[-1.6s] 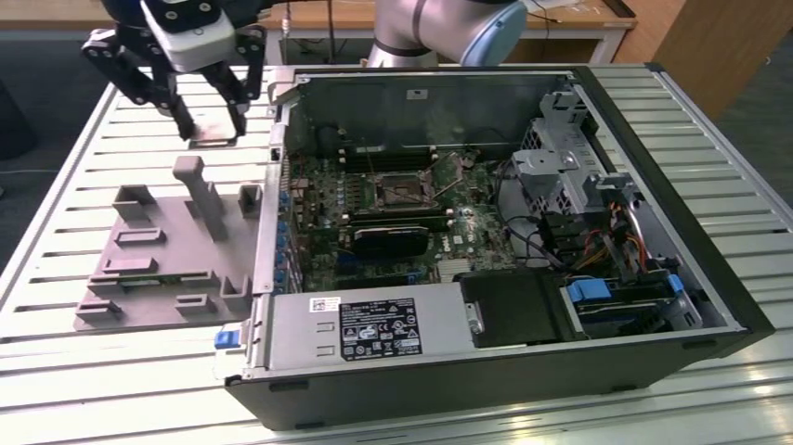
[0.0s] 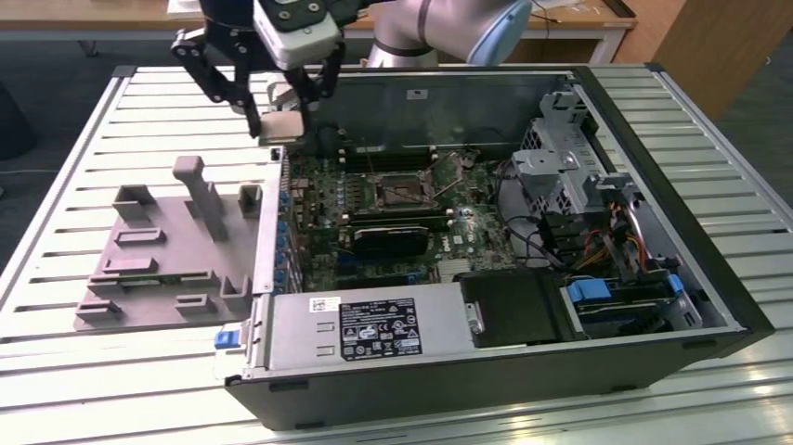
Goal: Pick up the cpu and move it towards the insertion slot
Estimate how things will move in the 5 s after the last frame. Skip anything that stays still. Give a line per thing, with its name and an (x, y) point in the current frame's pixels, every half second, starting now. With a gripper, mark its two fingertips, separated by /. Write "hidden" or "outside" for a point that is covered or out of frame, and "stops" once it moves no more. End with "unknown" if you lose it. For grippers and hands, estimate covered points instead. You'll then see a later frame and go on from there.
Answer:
square silver cpu: (281, 127) (305, 126) (328, 126) (349, 125) (370, 124) (390, 123) (410, 123) (427, 122) (439, 121) (436, 116) (433, 110)
gripper: (317, 138)/(272, 139) (340, 137)/(296, 139) (362, 136)/(318, 138) (384, 136)/(340, 138) (403, 136)/(360, 137) (423, 135)/(381, 137) (444, 135)/(402, 136) (461, 134)/(420, 136) (471, 133)/(430, 134) (470, 127)/(430, 128) (466, 119)/(427, 120)

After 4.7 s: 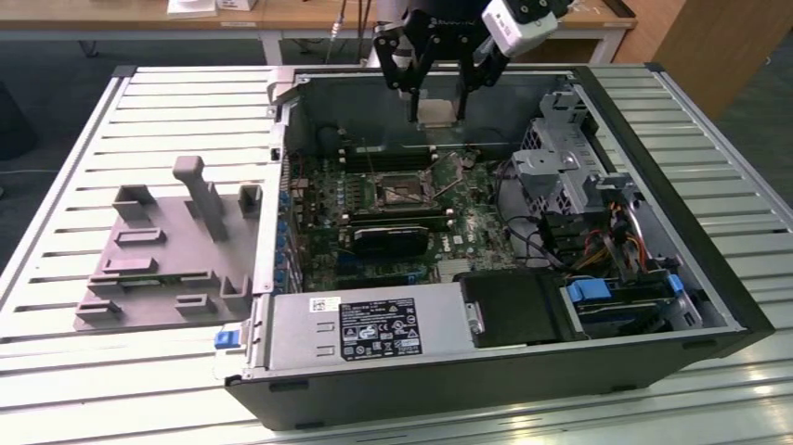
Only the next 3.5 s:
square silver cpu: (435, 114) (433, 108) (430, 103) (426, 100) (421, 98) (418, 92) (416, 88) (415, 85)
gripper: (468, 124)/(429, 125) (464, 116)/(426, 117) (461, 111)/(423, 112) (456, 109)/(419, 110) (451, 104)/(415, 105) (447, 98)/(411, 99) (444, 93)/(409, 94) (443, 92)/(408, 92)

